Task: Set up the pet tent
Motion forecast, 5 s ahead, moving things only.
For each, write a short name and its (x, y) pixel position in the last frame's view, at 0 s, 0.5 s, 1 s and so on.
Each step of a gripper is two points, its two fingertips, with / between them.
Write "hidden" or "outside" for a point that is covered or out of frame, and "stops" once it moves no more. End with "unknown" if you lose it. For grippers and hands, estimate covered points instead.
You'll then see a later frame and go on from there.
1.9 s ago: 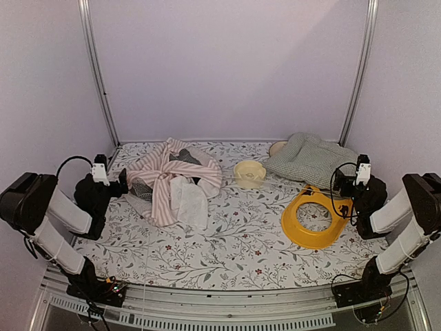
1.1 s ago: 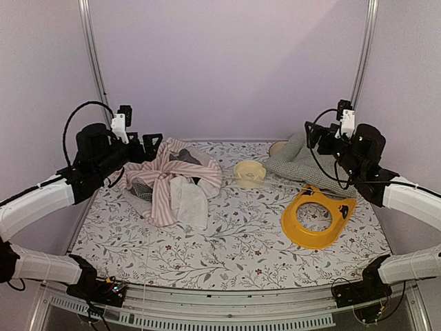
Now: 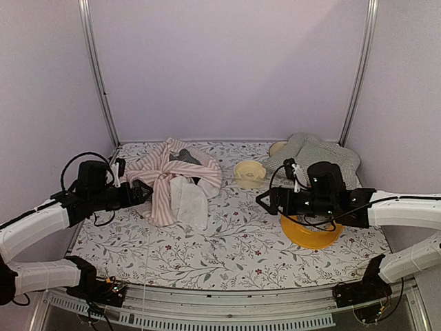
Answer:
pink striped pet tent: (172, 181) (172, 181) (172, 181) (172, 181) (174, 176) (178, 168) (180, 159) (181, 153) (181, 150) stops
thin white tent pole: (147, 252) (147, 252) (147, 252) (148, 252) (162, 248) (182, 240) (193, 231) (199, 225) (200, 223) (196, 221) (195, 220)
thin white tent pole: (238, 178) (238, 178) (238, 178) (238, 178) (239, 173) (241, 164) (242, 159) (243, 155) (243, 153) stops
robot's left gripper: (133, 196)/(153, 190) (131, 206)/(147, 200) (143, 241)/(154, 236) (153, 248)/(156, 247) (166, 226)/(167, 226) (183, 207)/(183, 207) (191, 190)/(191, 190) (195, 179)/(195, 179) (195, 172)/(195, 172) (187, 168)/(187, 167) (186, 166)/(186, 166)
robot's right gripper: (256, 200)/(277, 201) (244, 201)/(267, 199) (229, 183)/(250, 182) (220, 204)/(239, 202) (216, 219)/(233, 216) (204, 259)/(214, 251) (198, 301)/(206, 293) (200, 305)/(206, 300) (203, 306)/(207, 302) (207, 301)/(210, 298) (211, 300)/(211, 300)

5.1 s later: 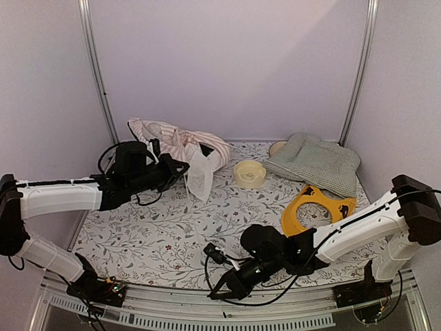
pink striped pet tent: (178, 149) (176, 152) (176, 151) (176, 149) (177, 148) (178, 147) (179, 146) (179, 145) (173, 142) (165, 137) (166, 137)
thin white tent pole: (194, 219) (188, 218) (191, 212) (195, 208) (196, 206) (198, 204) (199, 202) (188, 200) (162, 187) (151, 154) (157, 128)
thin white tent pole: (241, 152) (238, 153) (238, 152) (238, 150) (238, 150) (239, 149) (240, 148) (239, 142) (234, 127) (226, 113) (227, 117)
robot's left gripper: (186, 165)/(186, 165) (166, 163)/(175, 156) (127, 166)/(140, 158) (128, 175)/(139, 172) (142, 156)/(152, 158) (146, 156)/(155, 158) (155, 158)/(157, 159) (164, 171)/(164, 171) (160, 191)/(160, 191) (156, 196)/(156, 196) (163, 207)/(163, 207)
robot's right gripper: (211, 299)/(211, 298) (208, 290)/(208, 290) (209, 282)/(209, 282) (209, 276)/(210, 276) (211, 274)/(211, 274) (213, 272)/(213, 271) (214, 270)/(214, 270) (201, 266)/(202, 266) (174, 257)/(174, 257) (153, 226)/(153, 226) (148, 186)/(148, 186)

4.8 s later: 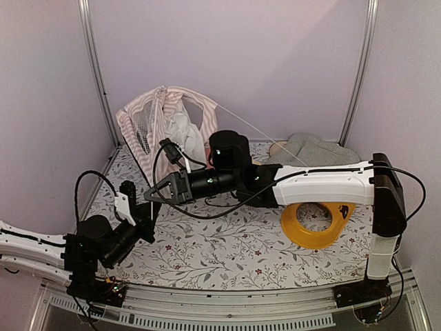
pink striped pet tent: (165, 134) (168, 142) (171, 149) (172, 154) (170, 157) (169, 160) stops
thin white tent pole: (154, 128) (161, 129) (168, 130) (171, 132) (170, 134) (169, 135) (168, 137) stops
thin white tent pole: (225, 110) (230, 128) (235, 146) (237, 155) stops
robot's left gripper: (161, 205)/(161, 205) (164, 212)/(164, 212) (158, 213)/(158, 213) (158, 214)/(158, 214) stops
robot's right gripper: (147, 195)/(147, 195) (149, 181)/(149, 181) (155, 174)/(155, 174) (156, 171)/(156, 171) (158, 172)/(158, 172) (158, 173)/(158, 173) (156, 172)/(157, 172) (156, 173)/(157, 173) (154, 175)/(154, 175) (153, 179)/(153, 179) (154, 184)/(154, 184)

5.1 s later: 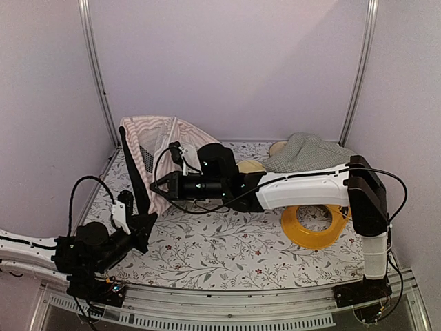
pink striped pet tent: (167, 161) (170, 159) (176, 147) (174, 142) (180, 137) (180, 138) (179, 138) (177, 144) (162, 142) (151, 139) (150, 132)
thin white tent pole: (168, 139) (170, 138) (180, 127) (175, 119) (170, 111) (166, 113) (164, 114) (156, 120) (133, 114) (123, 111) (122, 104)
thin white tent pole: (236, 154) (237, 152) (240, 141) (235, 126) (235, 113) (234, 112) (233, 112) (231, 120) (221, 126) (217, 127) (215, 117)
robot's left gripper: (157, 216)/(157, 216) (159, 218)/(162, 220) (152, 212)/(158, 215) (119, 154)/(129, 152) (143, 111)/(156, 109) (151, 108)/(161, 107) (159, 107)/(166, 107) (163, 111)/(164, 111) (147, 104)/(147, 104) (136, 102)/(136, 102) (133, 92)/(133, 92)
robot's right gripper: (153, 186)/(154, 186) (155, 187)/(155, 187) (162, 179)/(162, 179) (159, 193)/(159, 193) (158, 203)/(158, 203) (160, 207)/(161, 207) (161, 208)/(161, 208) (153, 217)/(167, 207) (145, 183)/(172, 163) (237, 174)/(261, 160) (286, 218)/(307, 213)

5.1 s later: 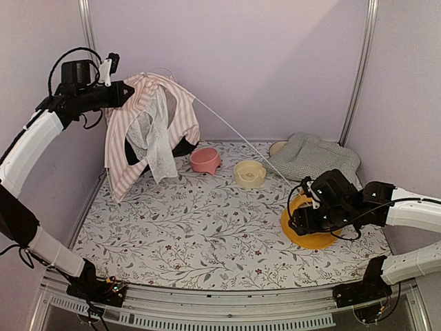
pink striped pet tent: (150, 130) (145, 127) (143, 125) (140, 123) (140, 123) (142, 123) (154, 120) (145, 127) (136, 135) (130, 143) (132, 146)
thin white tent pole: (121, 102) (117, 100) (115, 98) (113, 96) (112, 95) (114, 96) (121, 93) (116, 98) (109, 104) (103, 111) (110, 115)
thin white tent pole: (214, 114) (211, 110) (209, 110) (207, 109) (207, 109) (209, 107) (223, 83) (214, 95) (204, 109) (201, 116) (201, 125)
robot's left gripper: (132, 91)/(132, 91) (127, 87)/(127, 87) (123, 85)/(123, 85) (123, 84)/(123, 84) (123, 83)/(124, 83) (126, 83)/(126, 83) (128, 83)/(128, 83) (126, 95)/(134, 93) (114, 96)/(128, 94) (109, 100)/(126, 96) (113, 111)/(129, 107)
robot's right gripper: (289, 223)/(310, 219) (295, 216)/(317, 214) (297, 204)/(321, 203) (291, 201)/(313, 198) (289, 200)/(303, 196) (291, 193)/(295, 191) (289, 179)/(290, 179) (260, 208)/(260, 208) (255, 217)/(256, 217) (254, 218)/(254, 217) (256, 222)/(257, 222)

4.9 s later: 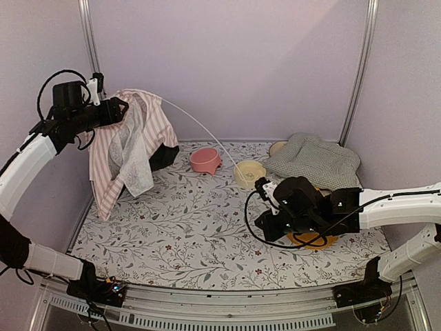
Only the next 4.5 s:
pink striped pet tent: (130, 147) (147, 143) (176, 131) (184, 129) (183, 130) (183, 131) (191, 144) (189, 162) (189, 164) (191, 169)
thin white tent pole: (107, 116) (131, 104) (165, 89) (176, 85) (175, 86) (175, 87) (174, 97) (174, 95) (176, 93) (179, 100)
thin white tent pole: (201, 125) (204, 131) (216, 129) (218, 129) (218, 128) (217, 128) (214, 132) (207, 131) (204, 131) (203, 140)
robot's left gripper: (111, 109)/(128, 106) (103, 124)/(121, 120) (109, 124)/(126, 123) (170, 121)/(186, 123) (182, 121)/(198, 122) (189, 131)/(203, 131) (207, 138)/(207, 138) (229, 210)/(229, 210) (224, 234)/(224, 234) (222, 246)/(222, 246)
robot's right gripper: (256, 223)/(256, 222) (261, 222)/(261, 222) (261, 224)/(262, 223) (256, 220)/(257, 219) (253, 216)/(253, 216) (252, 213)/(252, 213) (244, 211)/(244, 210) (236, 216)/(237, 216) (226, 204)/(226, 204) (225, 223)/(225, 223)

